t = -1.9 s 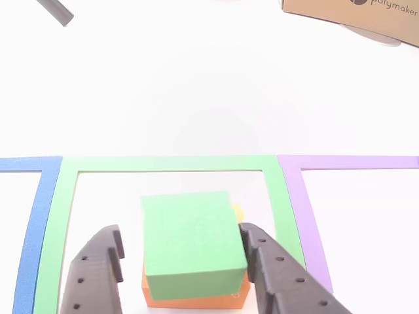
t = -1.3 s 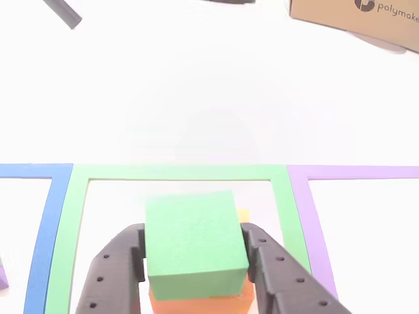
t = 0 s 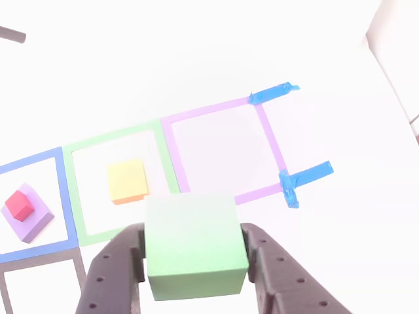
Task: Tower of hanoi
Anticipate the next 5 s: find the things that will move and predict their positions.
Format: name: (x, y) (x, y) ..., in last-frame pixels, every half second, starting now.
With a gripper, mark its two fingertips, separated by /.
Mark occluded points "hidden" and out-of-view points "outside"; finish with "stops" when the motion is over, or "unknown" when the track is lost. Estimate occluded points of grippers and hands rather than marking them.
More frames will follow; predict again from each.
green cube: (195, 246) (195, 246) (195, 246) (195, 246) (195, 246) (193, 248) (187, 252) (207, 264) (260, 205) (314, 186) (356, 209)
red cube: (20, 206) hidden hidden hidden hidden hidden hidden hidden hidden (96, 163) (128, 155)
orange block: (128, 181) (70, 231) (12, 281) (0, 295) (0, 301) (0, 304) (0, 304) (38, 281) (132, 212) (219, 178) (262, 188)
robot gripper: (143, 224)/(242, 224) (143, 224)/(242, 224) (143, 224)/(242, 224) (143, 224)/(242, 224) (143, 224)/(242, 224) (135, 225)/(241, 224) (115, 226)/(240, 224) (151, 225)/(240, 224) (185, 226)/(240, 224) (207, 227)/(240, 224) (191, 225)/(240, 224)

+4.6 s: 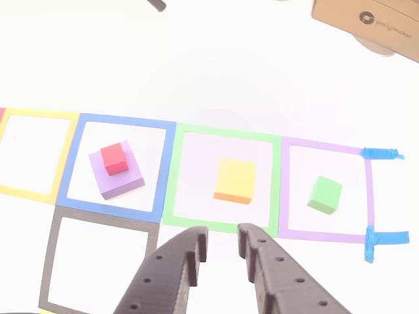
green cube: (325, 195) (364, 213) hidden hidden hidden hidden hidden hidden hidden hidden (364, 213)
red cube: (115, 159) (131, 154) (134, 214) (128, 209) (124, 224) (168, 239) (173, 244) (189, 248) (208, 249) stops
orange block: (235, 181) (268, 190) (321, 267) (349, 276) (372, 300) (412, 307) (415, 309) (417, 310) (415, 310) (366, 272) (257, 196)
robot gripper: (207, 227)/(240, 224) (187, 225)/(240, 224) (95, 230)/(240, 224) (69, 231)/(240, 224) (68, 232)/(240, 224) (69, 231)/(240, 224) (99, 228)/(240, 224) (138, 225)/(241, 224) (170, 224)/(242, 224) stops

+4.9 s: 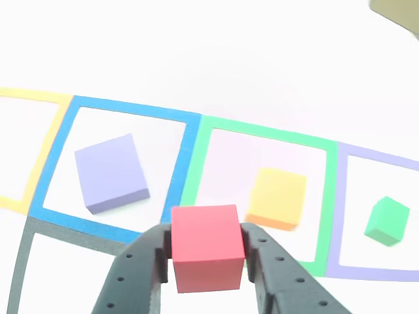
green cube: (387, 221) (273, 180) (220, 178) (180, 218) (165, 269) (184, 280) (187, 272) (187, 274) (187, 277) (223, 253) (259, 217)
red cube: (208, 249) (208, 249) (208, 249) (208, 249) (208, 249) (208, 249) (205, 249) (198, 250) (191, 252) (228, 233) (267, 203)
orange block: (276, 199) (179, 184) (121, 201) (46, 262) (6, 307) (2, 309) (0, 306) (0, 307) (0, 309) (52, 283) (117, 240)
robot gripper: (170, 224)/(242, 224) (170, 224)/(242, 224) (170, 224)/(242, 224) (170, 224)/(242, 224) (170, 224)/(242, 224) (170, 224)/(242, 224) (166, 224)/(241, 224) (155, 224)/(241, 224) (144, 224)/(240, 224) (150, 224)/(240, 224) (174, 225)/(240, 224)

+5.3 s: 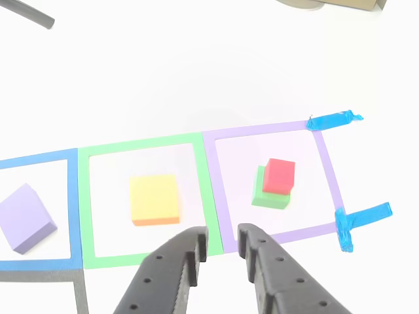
green cube: (272, 188) (276, 168) (299, 166) (321, 207) (337, 217) (360, 215) (385, 212) (403, 214) (413, 219) (410, 233) (361, 238)
red cube: (279, 177) (282, 156) (309, 150) (335, 185) (354, 189) (379, 184) (406, 180) (418, 181) (418, 189) (418, 204) (380, 222)
orange block: (155, 200) (174, 174) (162, 177) (148, 223) (134, 236) (140, 234) (150, 230) (163, 229) (176, 230) (181, 230) (181, 230)
robot gripper: (206, 227)/(240, 224) (205, 227)/(240, 224) (81, 233)/(240, 224) (33, 239)/(240, 224) (28, 241)/(240, 224) (32, 240)/(240, 224) (36, 239)/(240, 224) (59, 233)/(240, 224) (101, 228)/(241, 224) (118, 226)/(242, 224) (118, 226)/(242, 224)

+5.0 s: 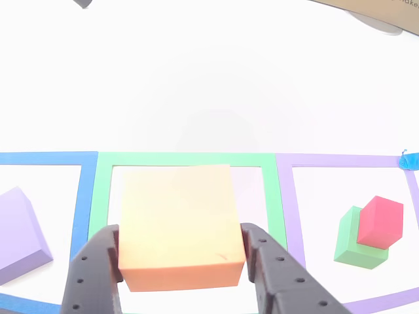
green cube: (361, 238) (349, 244) (359, 249) hidden hidden hidden hidden hidden hidden hidden hidden
red cube: (380, 222) (363, 236) (370, 242) hidden hidden hidden hidden hidden hidden hidden hidden
orange block: (181, 230) (181, 230) (181, 230) (181, 230) (181, 230) (181, 230) (181, 230) (177, 227) (170, 224) (145, 214) (92, 195)
robot gripper: (118, 226)/(242, 224) (118, 226)/(242, 224) (118, 226)/(242, 224) (118, 226)/(242, 224) (118, 226)/(242, 224) (118, 226)/(242, 224) (118, 226)/(242, 224) (102, 228)/(241, 224) (76, 231)/(241, 224) (85, 232)/(240, 224) (146, 229)/(240, 224)

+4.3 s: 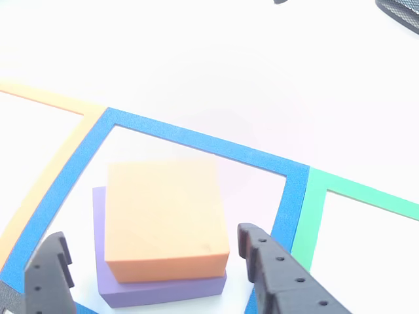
green cube: hidden hidden (289, 164) (266, 179) (228, 203) (190, 228) (171, 257) (166, 276) (187, 275) (207, 295) (230, 301)
red cube: hidden hidden (298, 153) (274, 166) (233, 187) (193, 208) (172, 233) (167, 249) (190, 247) (206, 257) (208, 260)
orange block: (166, 222) (113, 202) (60, 183) hidden hidden hidden hidden hidden hidden hidden hidden
robot gripper: (61, 233)/(240, 224) (122, 230)/(240, 224) (183, 228)/(240, 224) (173, 229)/(240, 224) (117, 233)/(240, 224) (60, 237)/(240, 224) (36, 239)/(240, 224) (43, 237)/(240, 224) (104, 228)/(240, 224) (160, 225)/(241, 224) (170, 224)/(241, 224)

